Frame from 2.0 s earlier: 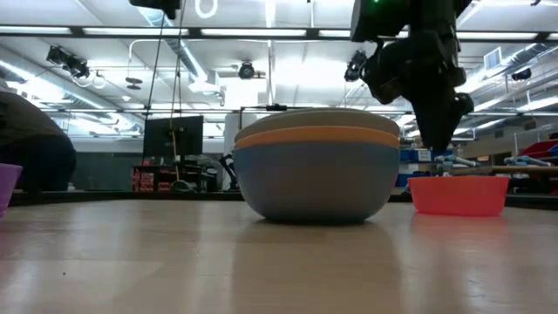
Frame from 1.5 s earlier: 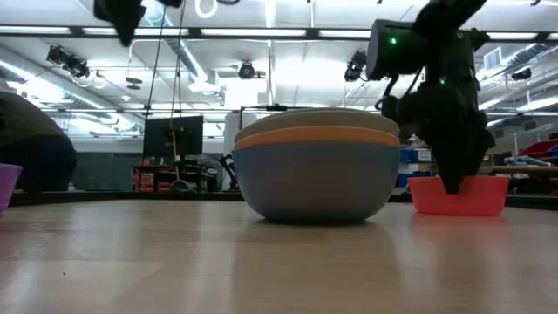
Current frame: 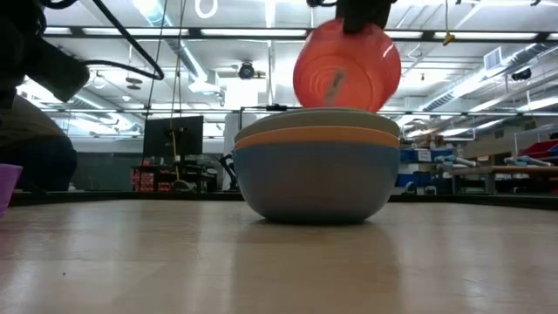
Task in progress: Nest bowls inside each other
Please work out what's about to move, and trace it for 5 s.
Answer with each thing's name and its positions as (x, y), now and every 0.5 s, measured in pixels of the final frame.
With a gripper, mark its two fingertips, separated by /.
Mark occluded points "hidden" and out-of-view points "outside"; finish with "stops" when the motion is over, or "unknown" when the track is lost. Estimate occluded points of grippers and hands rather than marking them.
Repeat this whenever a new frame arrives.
purple translucent bowl: (0, 191) (0, 191) (0, 191) (25, 114) (186, 50) (295, 82) hidden hidden hidden hidden hidden
robot's left gripper: outside outside outside outside (166, 59)/(166, 59) (272, 102)/(274, 99) (266, 113)/(276, 101) (248, 69)/(256, 57) (217, 51)/(223, 42) (212, 53)/(219, 44) (213, 54)/(220, 45)
robot's right gripper: (350, 33)/(350, 33) (340, 40)/(339, 58) (338, 37)/(338, 68) (337, 39)/(338, 69) (362, 65)/(369, 77) (364, 44)/(374, 56) (363, 44)/(373, 56) (343, 69)/(353, 78) (332, 96)/(342, 104) (314, 149)/(325, 155) (318, 187)/(328, 191)

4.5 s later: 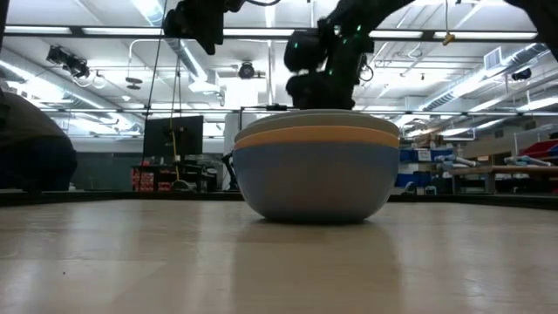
teal translucent bowl: hidden hidden hidden (325, 78) (319, 92) (313, 105) hidden hidden hidden hidden hidden
robot's left gripper: (212, 53)/(219, 44) (213, 54)/(220, 45) (213, 56)/(220, 47) (212, 60)/(218, 54) (215, 61)/(222, 55) (215, 61)/(222, 54) (215, 61)/(222, 54) outside outside outside outside
robot's right gripper: (314, 149)/(325, 155) (318, 187)/(328, 191) (326, 174)/(326, 174) (316, 60)/(316, 60) (321, 41)/(321, 41) (314, 65)/(314, 67) (315, 58)/(319, 76) outside/(304, 4) outside outside outside

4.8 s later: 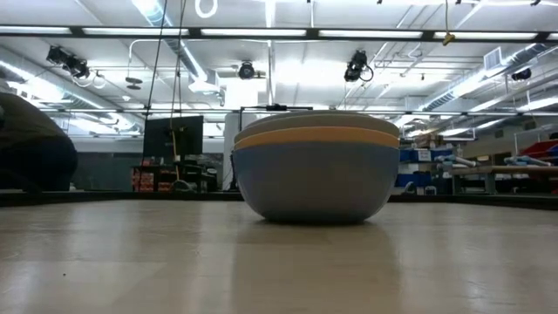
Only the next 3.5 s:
robot's left gripper: outside outside outside outside (142, 27)/(129, 13) (144, 38)/(130, 25) stops
robot's right gripper: outside outside outside outside (477, 51)/(460, 65) (462, 64)/(449, 75) stops

